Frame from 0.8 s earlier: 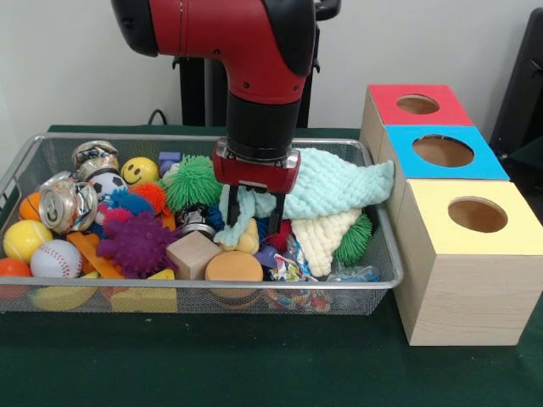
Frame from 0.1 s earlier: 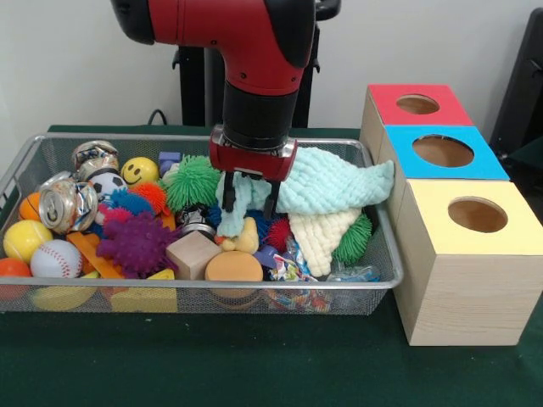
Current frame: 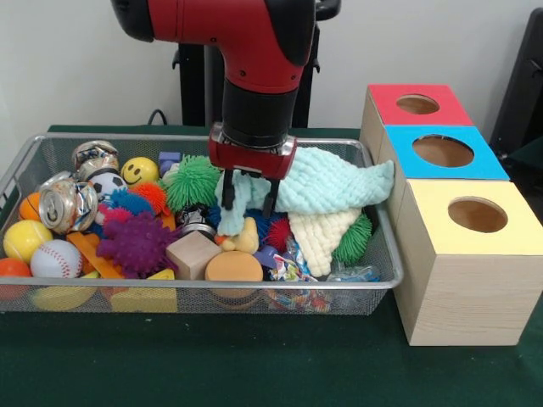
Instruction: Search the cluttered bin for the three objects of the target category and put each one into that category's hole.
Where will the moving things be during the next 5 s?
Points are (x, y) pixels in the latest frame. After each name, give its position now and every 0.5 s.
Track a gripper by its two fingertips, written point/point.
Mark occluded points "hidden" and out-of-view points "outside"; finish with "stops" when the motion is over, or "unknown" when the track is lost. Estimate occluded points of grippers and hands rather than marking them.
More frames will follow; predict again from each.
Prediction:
mint green knitted cloth: (304, 183) (301, 183) (299, 185) (300, 189) (305, 192) (304, 194) (300, 192) stops
gripper: (256, 214)/(226, 208) (252, 200)/(221, 194) (254, 199)/(224, 193) (281, 204)/(251, 199) (301, 214)/(271, 210) (301, 223)/(271, 218) (308, 213)/(277, 208) (310, 185)/(277, 178) (312, 193)/(279, 186) (334, 207)/(301, 201) (358, 219)/(324, 213)

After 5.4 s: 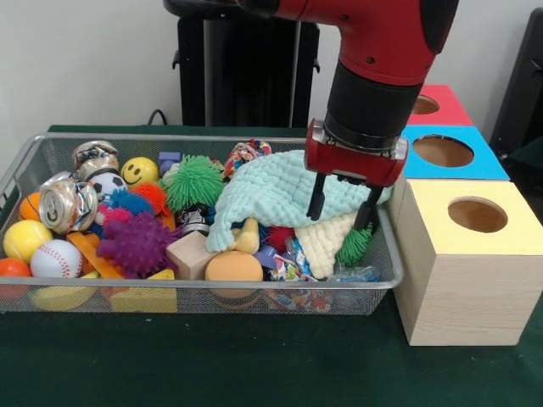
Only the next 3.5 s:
gripper: (347, 225)/(313, 218) (332, 244)/(299, 236) (329, 260)/(297, 252) (331, 257)/(299, 244) (327, 248)/(295, 232) (305, 232)/(277, 211) (257, 213)/(242, 189) (226, 211)/(216, 187)

